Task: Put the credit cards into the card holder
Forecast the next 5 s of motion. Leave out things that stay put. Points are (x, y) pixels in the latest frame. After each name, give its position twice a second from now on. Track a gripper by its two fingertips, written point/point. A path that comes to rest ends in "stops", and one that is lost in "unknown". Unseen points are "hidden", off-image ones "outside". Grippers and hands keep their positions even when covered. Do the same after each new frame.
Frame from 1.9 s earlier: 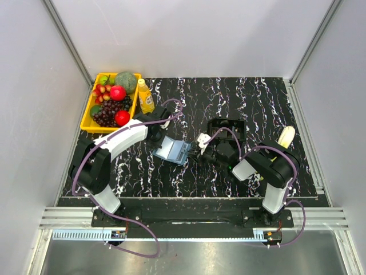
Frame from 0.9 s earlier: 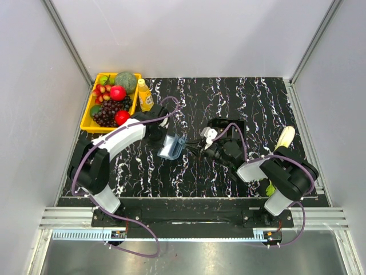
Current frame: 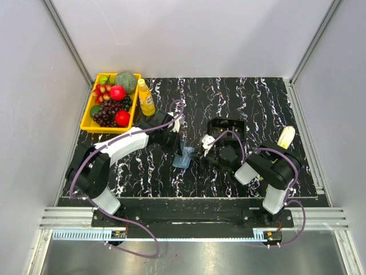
blue card holder: (182, 156) (185, 155) (187, 154) (190, 153) (190, 152) (190, 152) (190, 152) (189, 152) (190, 152) (192, 152) (193, 153)
left gripper: (182, 155)/(178, 154) (186, 157)/(182, 156) (189, 160)/(185, 159) (190, 160)/(186, 160) (190, 160)/(186, 159) (190, 160)/(186, 159) (186, 157)/(182, 157) (183, 154)/(179, 154) (185, 154)/(181, 154) (186, 154)/(183, 155) (188, 155)/(184, 156)
right gripper: (191, 154)/(190, 156) (195, 152)/(194, 155) (198, 151)/(197, 154) (198, 150)/(196, 153) (199, 147)/(199, 151) (199, 146)/(201, 151) (199, 149)/(201, 153) (199, 151)/(201, 156) (200, 151)/(202, 156) (203, 150)/(205, 154) (204, 149)/(205, 153)

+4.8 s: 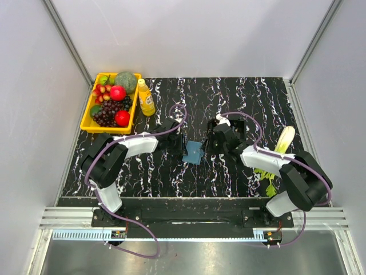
right gripper: (205, 149)/(206, 152) (202, 150)/(204, 153) (198, 151)/(200, 154) (197, 151)/(200, 154) (197, 151)/(200, 154) (195, 152)/(198, 154) (194, 150)/(197, 153) (196, 151)/(199, 154) (199, 153)/(202, 156) stops

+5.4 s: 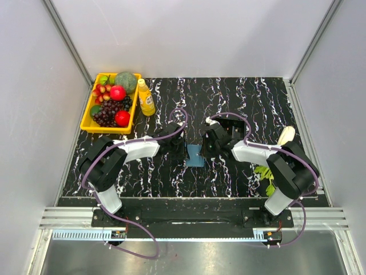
left gripper: (189, 159)/(186, 159) (189, 159)/(186, 159) (190, 159)/(186, 159) (190, 159)/(186, 159) (190, 159)/(186, 159) (190, 159)/(186, 159) (189, 159)/(186, 159) (189, 159)/(185, 159) (188, 159)/(185, 159) (185, 150)/(180, 152) (175, 137)/(169, 142)
right gripper: (200, 154)/(202, 156) (197, 152)/(199, 155) (200, 146)/(202, 149) (200, 152)/(202, 154) (199, 153)/(201, 155) (198, 153)/(200, 156) (197, 153)/(199, 155) (195, 151)/(197, 152) (194, 151)/(197, 152) (200, 140)/(201, 148) (222, 119)/(218, 138)

